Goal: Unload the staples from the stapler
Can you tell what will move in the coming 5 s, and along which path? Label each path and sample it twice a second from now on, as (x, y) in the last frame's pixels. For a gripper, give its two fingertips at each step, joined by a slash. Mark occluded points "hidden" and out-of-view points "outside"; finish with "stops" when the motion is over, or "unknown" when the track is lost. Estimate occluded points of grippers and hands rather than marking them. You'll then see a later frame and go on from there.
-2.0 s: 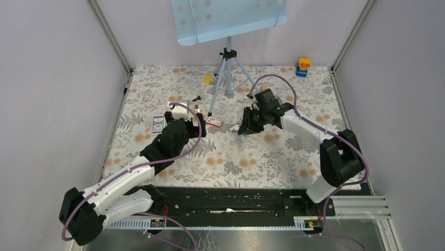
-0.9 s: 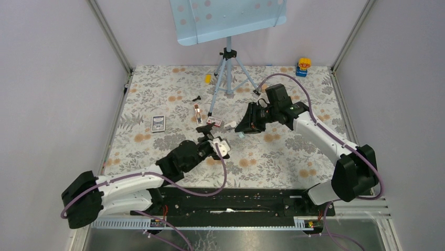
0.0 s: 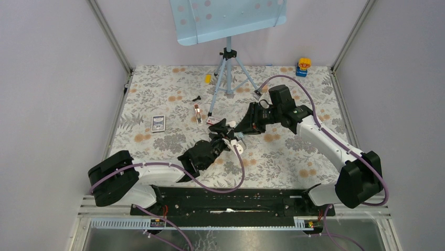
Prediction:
light blue stapler: (236, 131) (237, 132) (238, 133) (228, 129) (218, 124) hidden hidden hidden hidden (187, 114) (187, 113)
robot's left gripper: (226, 119)/(233, 129) (228, 121)/(231, 125) (229, 121)/(232, 126) (228, 125)/(232, 130) (213, 120)/(218, 123) (190, 110)/(195, 109) (188, 118)/(193, 117) (185, 120)/(190, 119) (185, 120)/(192, 117) (184, 119)/(192, 116) (184, 119)/(189, 118)
robot's right gripper: (235, 130)/(237, 132) (235, 133)/(238, 135) (235, 131)/(240, 135) (240, 118)/(249, 121) (243, 117)/(252, 120) (243, 120)/(253, 123) (246, 124)/(256, 127) stops

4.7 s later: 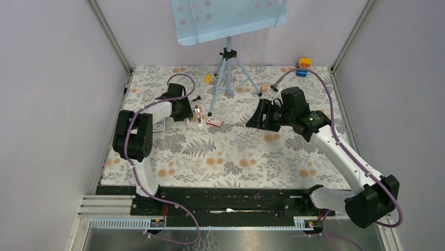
robot's left gripper: (183, 119)/(191, 117) (185, 119)/(189, 118) (194, 123)/(196, 121) (189, 127)/(191, 122) (183, 128)/(186, 121) (178, 129)/(185, 121) (178, 129)/(189, 123) (181, 128)/(192, 125) (183, 128)/(189, 126) (184, 126)/(190, 124) (191, 118)/(196, 117)

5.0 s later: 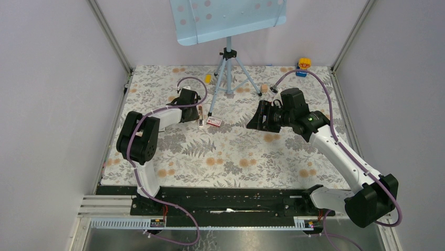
robot's left gripper: (191, 118)/(196, 117) (191, 119)/(196, 117) (188, 123)/(196, 121) (180, 125)/(196, 121) (168, 111)/(185, 102) (175, 104)/(188, 89) (179, 111)/(191, 94) (179, 111)/(191, 94) (178, 110)/(189, 93) (150, 112)/(162, 96) (149, 117)/(164, 104)
robot's right gripper: (247, 126)/(258, 128) (247, 126)/(258, 128) (247, 126)/(258, 128) (247, 126)/(258, 128) (248, 126)/(259, 128) (251, 127)/(263, 129) (254, 126)/(266, 128) (255, 126)/(267, 128) (255, 126)/(267, 129) (261, 119)/(274, 122) (276, 102)/(289, 107)

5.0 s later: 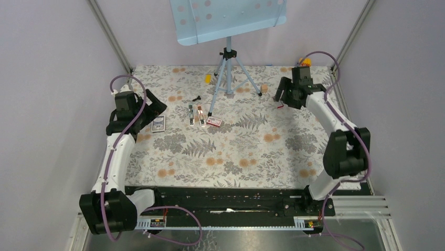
tray of grey staples: (279, 103) (279, 103) (279, 102) (280, 102) (281, 102) (275, 109) (255, 129) (246, 137) (238, 143) (230, 149) (229, 150)
robot's left gripper: (150, 118)/(165, 105) (160, 118)/(176, 109) (160, 118)/(176, 108) (161, 118)/(177, 108) (163, 118)/(178, 108) (164, 117)/(179, 108) (164, 117)/(180, 108) (163, 119)/(179, 110) (159, 119)/(175, 109) (158, 119)/(174, 109) (159, 125)/(175, 115)
robot's right gripper: (275, 100)/(288, 105) (269, 101)/(285, 99) (270, 106)/(284, 102) (271, 104)/(284, 101) (275, 103)/(284, 101) (271, 112)/(277, 109) (250, 132)/(256, 129) (235, 148)/(239, 142) (228, 157)/(231, 147) (219, 147)/(226, 136) (218, 122)/(231, 118)

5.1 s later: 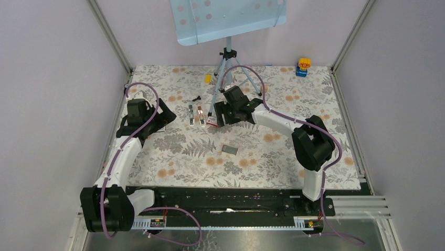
red and white staple box: (214, 122) (214, 122) (214, 122) (214, 122) (214, 124) (216, 128) (214, 137) stops
robot's right gripper: (218, 123)/(231, 119) (216, 125)/(227, 115) (212, 128)/(219, 116) (213, 128)/(217, 119) (215, 128)/(218, 121) (219, 133)/(221, 126) (213, 143)/(216, 133) (224, 116)/(233, 110) (236, 125)/(243, 121) (238, 129)/(245, 125) (236, 127)/(241, 123)

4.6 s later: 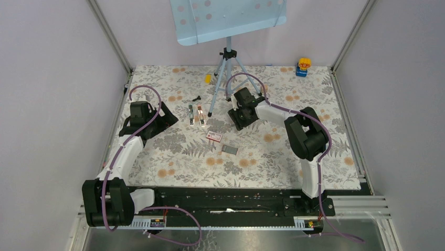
robot's right gripper: (238, 129)/(245, 125) (236, 127)/(241, 123) (236, 124)/(239, 122) (238, 124)/(239, 124) (241, 127)/(243, 126) (242, 131)/(244, 130) (242, 130)/(244, 130) (236, 141)/(238, 141) (235, 145)/(236, 146) stops

